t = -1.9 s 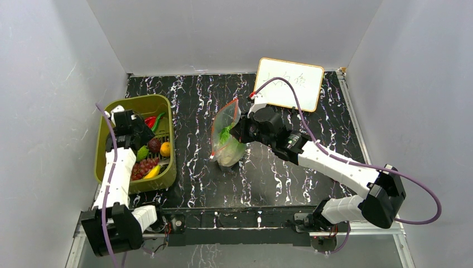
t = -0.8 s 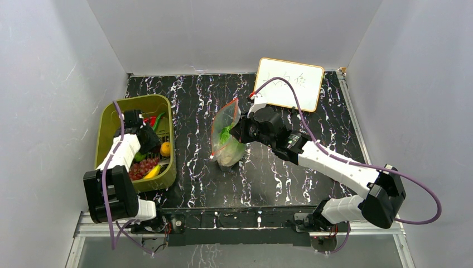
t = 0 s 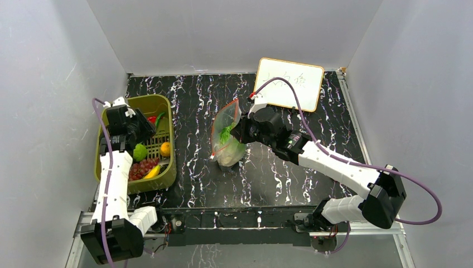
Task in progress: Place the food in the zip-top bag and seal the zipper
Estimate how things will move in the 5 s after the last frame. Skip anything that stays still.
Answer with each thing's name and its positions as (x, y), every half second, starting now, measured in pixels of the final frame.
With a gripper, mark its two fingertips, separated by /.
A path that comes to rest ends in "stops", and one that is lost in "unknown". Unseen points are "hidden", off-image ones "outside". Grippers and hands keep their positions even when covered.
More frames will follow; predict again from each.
clear zip-top bag with orange zipper: (228, 135) (225, 135) (222, 137) (220, 138) (220, 138) (219, 138) (219, 139) (219, 140) (221, 142) stops
dark red round fruit: hidden (166, 116) (187, 115) (205, 115) (209, 122) (216, 135) (215, 139) (215, 143) (216, 147) stops
robot's left gripper: (145, 133)/(152, 129) (163, 121)/(169, 117) (189, 109)/(193, 108) (203, 118)/(207, 117) (206, 126)/(211, 123) (201, 122)/(209, 118) (177, 117)/(194, 110) (145, 122)/(165, 113) (132, 125)/(150, 122) (140, 129)/(152, 129) (148, 132)/(154, 133)

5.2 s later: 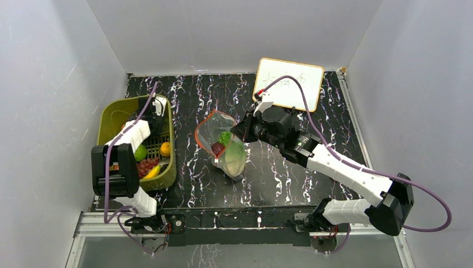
robot's left gripper: (149, 132)/(155, 134) (147, 131)/(153, 132) (147, 132)/(151, 133) (131, 124)/(138, 125) (130, 128)/(140, 128) (134, 135)/(141, 136) (139, 136)/(143, 137) (138, 132)/(140, 133) (133, 127)/(138, 128) (140, 130)/(143, 131) (142, 131)/(145, 132)

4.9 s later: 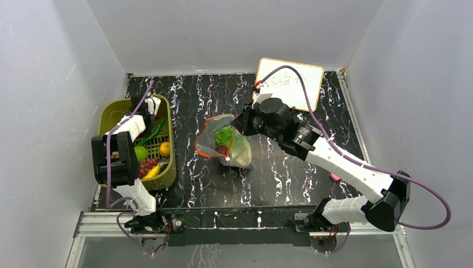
thick red chili pepper: (153, 124) hidden hidden hidden (161, 99) (180, 95) (196, 103) (206, 115) (209, 123) (210, 127) (220, 138)
robot's left gripper: (142, 131)/(145, 132) (144, 131)/(144, 131) (143, 118)/(144, 118) (151, 110)/(152, 110) (160, 100)/(160, 100) (186, 96)/(186, 96) (201, 111)/(201, 111) (209, 123)/(209, 123) (212, 134)/(213, 134) (211, 136)/(214, 136) (198, 126)/(206, 126)
robot's right gripper: (232, 122)/(232, 122) (234, 122)/(234, 122) (235, 126)/(235, 126) (234, 125)/(234, 125) (230, 124)/(230, 124) (227, 119)/(227, 119) (225, 117)/(225, 117) stops

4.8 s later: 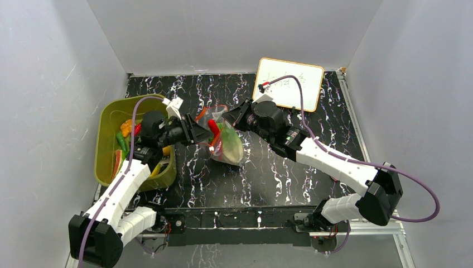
clear zip-top bag with orange zipper: (222, 136) (223, 135) (224, 135) (223, 132) (225, 133) (227, 136) stops
green and white napa cabbage: (229, 143) (232, 143) (233, 143) (226, 141) (229, 145) (234, 147) (235, 148) (238, 149) (240, 150) (240, 150) (239, 145)
dark red round fruit: (217, 147) (219, 147) (221, 147) (217, 144) (219, 142) (222, 143) (222, 144) (224, 146) (227, 147) stops
thick red chili pepper: (216, 135) (225, 143) (227, 145) (225, 143) (227, 145) (230, 148) (231, 149) (232, 150) (235, 151) (236, 150) (234, 147)
robot's left gripper: (208, 134)/(213, 133) (193, 128)/(202, 128) (196, 133)/(202, 132) (208, 122)/(208, 122) (209, 124)/(211, 123) (182, 110)/(200, 111) (142, 113)/(162, 103) (142, 134)/(149, 117) (134, 146)/(137, 129) (133, 155)/(136, 140) (134, 157)/(137, 145)
robot's right gripper: (223, 114)/(223, 114) (227, 114)/(227, 114) (228, 115)/(228, 115) (235, 121)/(235, 121) (235, 122)/(235, 122) (237, 125)/(237, 125) (238, 124)/(238, 124) (239, 123)/(239, 123) (240, 123)/(240, 123) (239, 120)/(239, 120) (237, 115)/(237, 115)

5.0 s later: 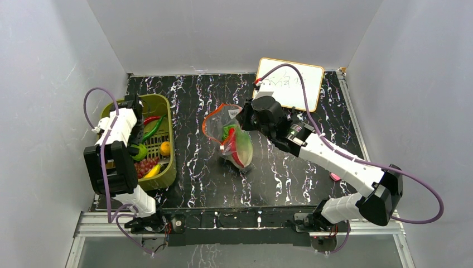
bumpy green round fruit: (139, 152) (139, 150) (135, 143) (140, 127) (158, 111) (189, 109) (210, 118) (220, 127) (226, 132) (230, 141) (226, 149)
long green chili pepper: (152, 133) (151, 132) (148, 139) (146, 143) (146, 144) (146, 144) hidden hidden hidden hidden hidden
robot's left gripper: (133, 156)/(136, 142) (135, 156)/(137, 148) (130, 150)/(132, 140) (126, 141)/(129, 130) (137, 125)/(142, 115) (165, 109)/(171, 102) (200, 114)/(204, 110) (210, 124)/(215, 121) (219, 132)/(226, 129) (224, 133)/(231, 131) (212, 126)/(226, 124)

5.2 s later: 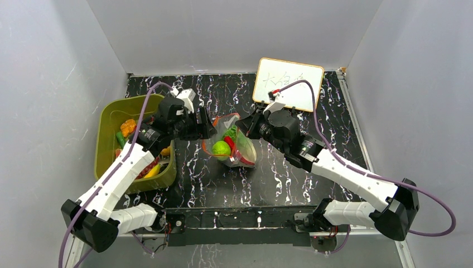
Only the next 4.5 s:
green and white napa cabbage: (241, 146) (242, 146) (231, 145) (229, 145) (230, 145) (233, 145) stops
robot's left gripper: (201, 133)/(216, 132) (217, 136)/(217, 136) (221, 125)/(221, 125) (218, 123)/(218, 123) (212, 123)/(220, 122) (197, 119)/(217, 116) (168, 112)/(188, 104) (146, 133)/(156, 117) (146, 139)/(148, 126) (149, 141)/(147, 132)

